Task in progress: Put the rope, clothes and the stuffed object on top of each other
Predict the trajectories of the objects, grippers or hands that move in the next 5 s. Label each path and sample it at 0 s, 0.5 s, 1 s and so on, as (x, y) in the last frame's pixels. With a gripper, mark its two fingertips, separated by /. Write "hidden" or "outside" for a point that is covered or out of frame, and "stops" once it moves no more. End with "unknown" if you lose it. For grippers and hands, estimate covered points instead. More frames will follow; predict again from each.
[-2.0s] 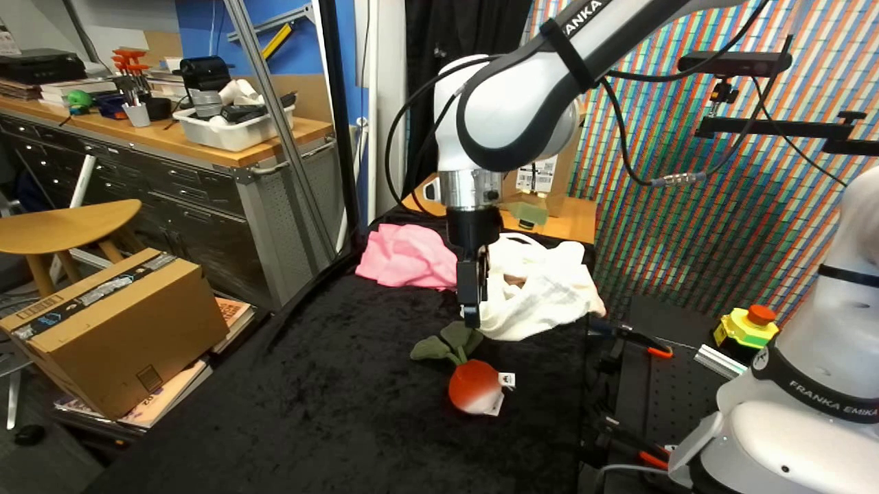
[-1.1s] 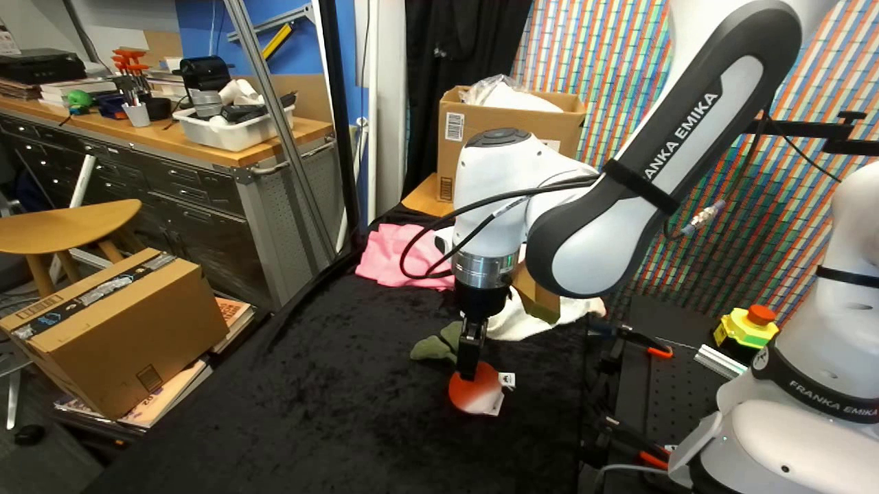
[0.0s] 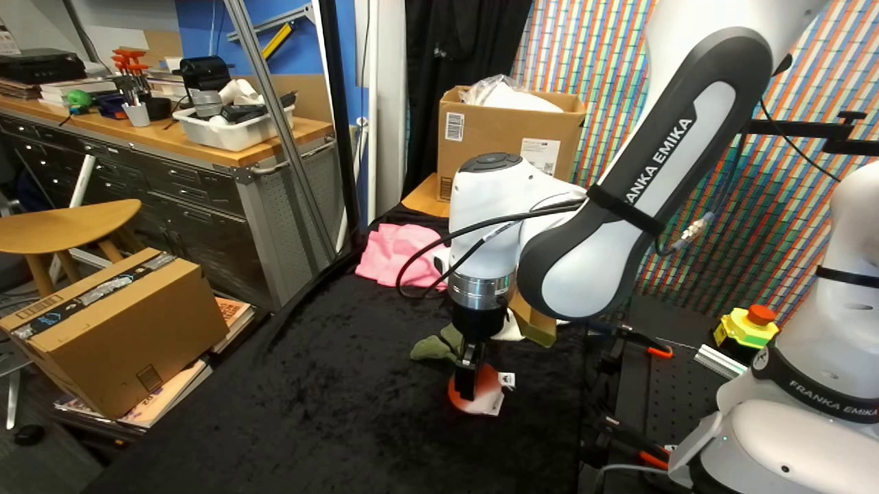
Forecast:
stuffed radish toy with green leaves: (464, 372) (459, 371) (468, 335) (478, 297) (487, 264) (496, 267) (502, 273) stops
gripper: (477, 361)/(468, 397) (467, 372)/(463, 384) (466, 343)/(465, 347) (480, 269)/(478, 272) (497, 247)/(495, 249) (515, 253)/(510, 257) (522, 246)/(504, 259) (514, 229)/(494, 246) (481, 201)/(464, 218) (455, 204)/(438, 217) (442, 223)/(427, 234)

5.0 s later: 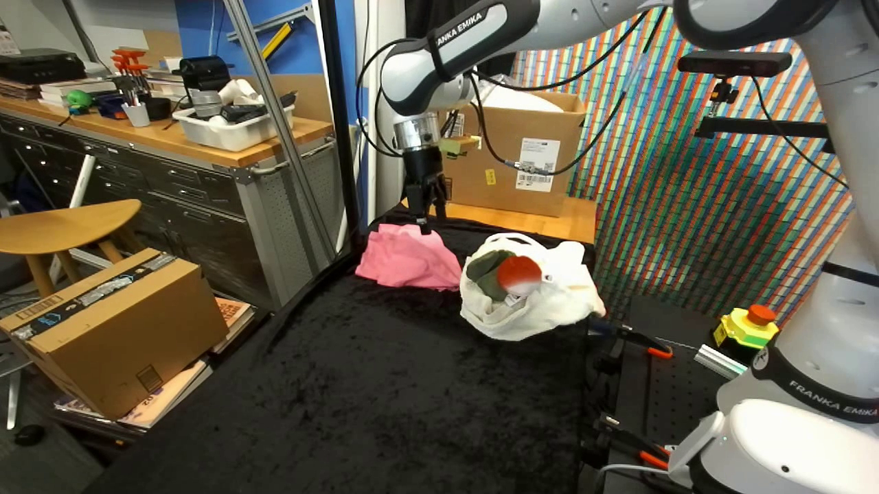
pink cloth: (408, 259) (408, 259) (408, 259) (408, 259) (408, 260) (408, 260) (410, 253) (412, 247) (427, 219) (471, 191) (509, 183)
gripper: (442, 223)/(427, 234) (435, 233)/(421, 244) (414, 233)/(400, 246) (409, 236)/(394, 249) (408, 249)/(394, 262) (403, 261)/(393, 270) (403, 265)/(402, 266) (401, 239)/(400, 240) (416, 199)/(415, 200) (466, 166)/(465, 166) (511, 153)/(510, 153)

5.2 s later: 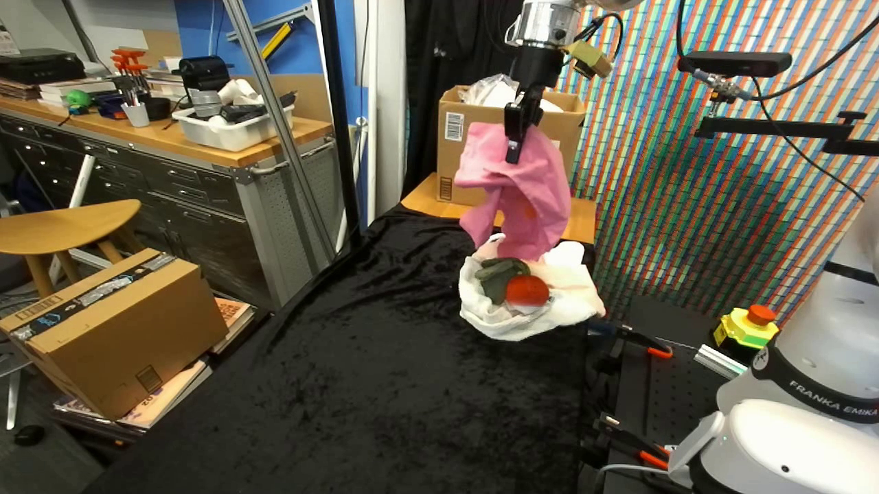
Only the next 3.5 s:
pink cloth: (519, 188) (510, 235) (516, 254) stops
gripper: (512, 162)/(511, 163) (503, 225)/(501, 226) (513, 250)/(511, 251) (517, 258)/(510, 262) (519, 237)/(497, 249) (536, 203)/(511, 215) (572, 174)/(556, 182) (595, 159)/(586, 163)

